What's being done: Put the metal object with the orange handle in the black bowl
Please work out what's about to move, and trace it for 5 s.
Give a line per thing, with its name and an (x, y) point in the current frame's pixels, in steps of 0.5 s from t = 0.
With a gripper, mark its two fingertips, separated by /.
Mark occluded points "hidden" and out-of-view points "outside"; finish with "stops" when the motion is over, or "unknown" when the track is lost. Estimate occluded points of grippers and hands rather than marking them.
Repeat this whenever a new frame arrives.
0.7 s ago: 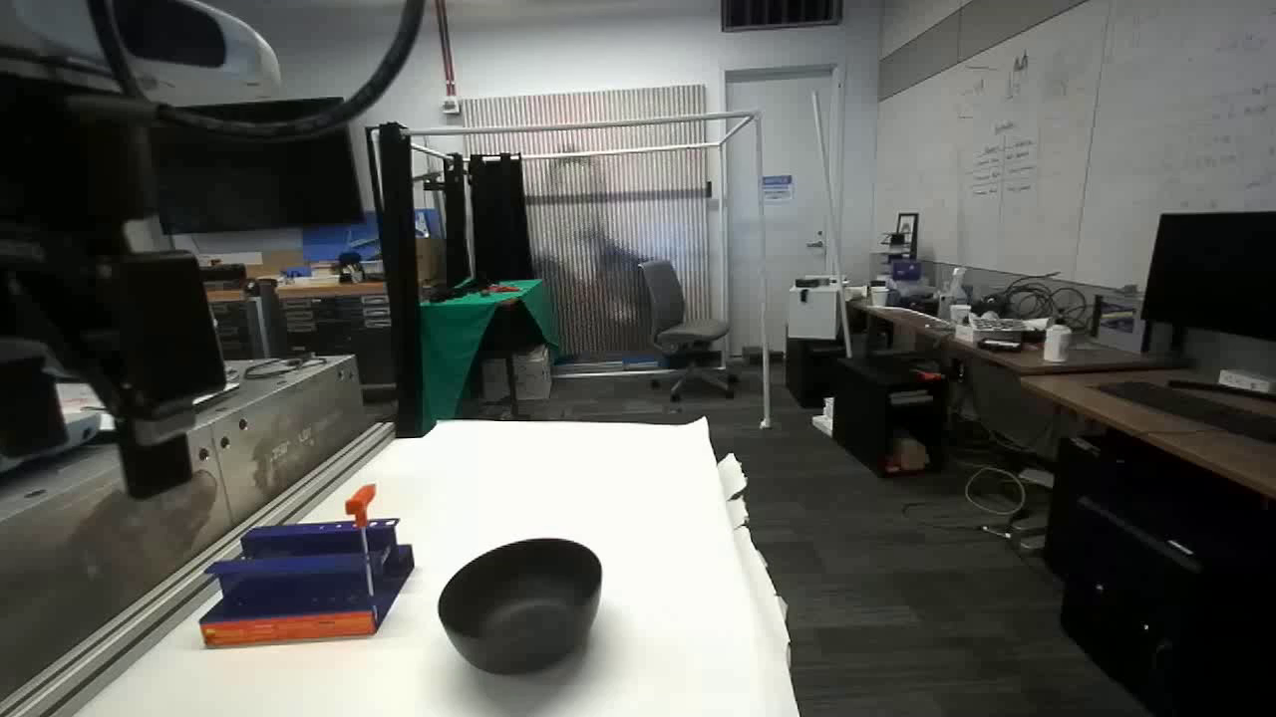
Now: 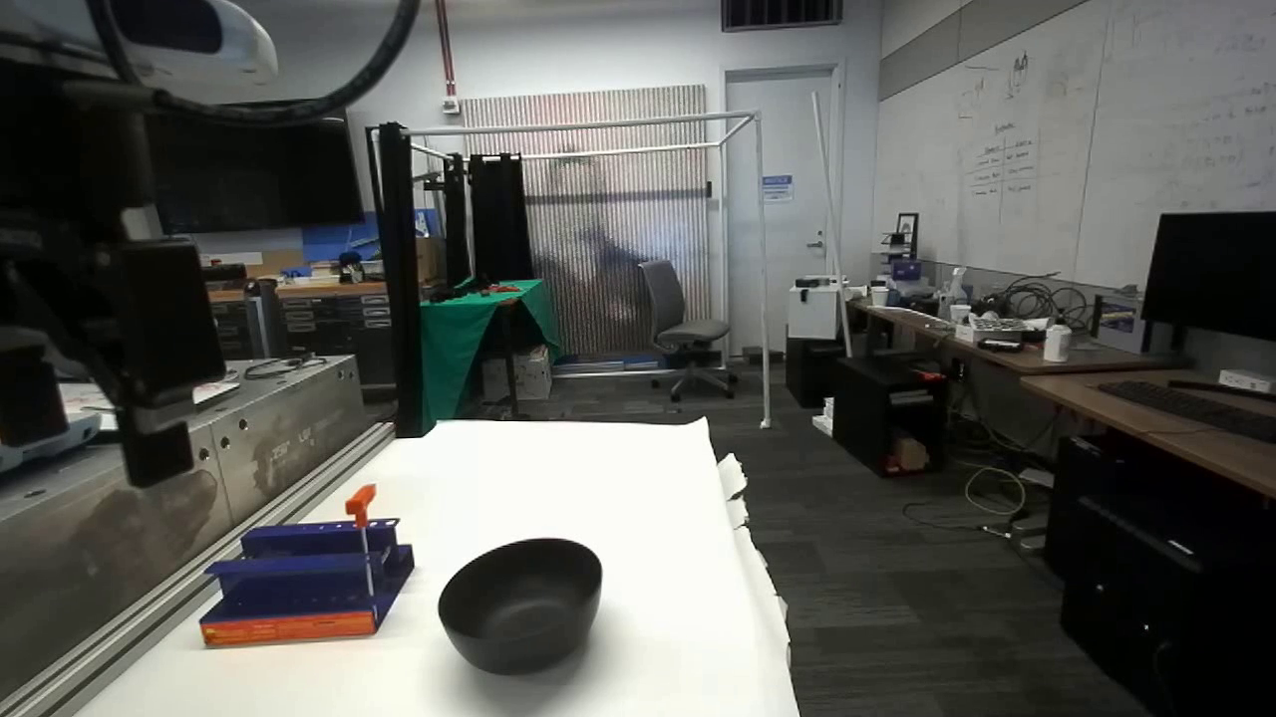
orange-handled hex key: (365, 546) (365, 546) (365, 546) (365, 546) (365, 546) (365, 546) (360, 548) (336, 505) (381, 491) (497, 529) (522, 574)
gripper: (163, 477)/(44, 443) (213, 432)/(114, 414) (302, 415)/(223, 417) (386, 428)/(320, 438) (401, 469)/(340, 478) (396, 499)/(342, 507) (373, 519)/(355, 522) (327, 489)/(310, 492) (371, 429)/(357, 432) (487, 506)/(476, 510) (506, 545)/(484, 549)

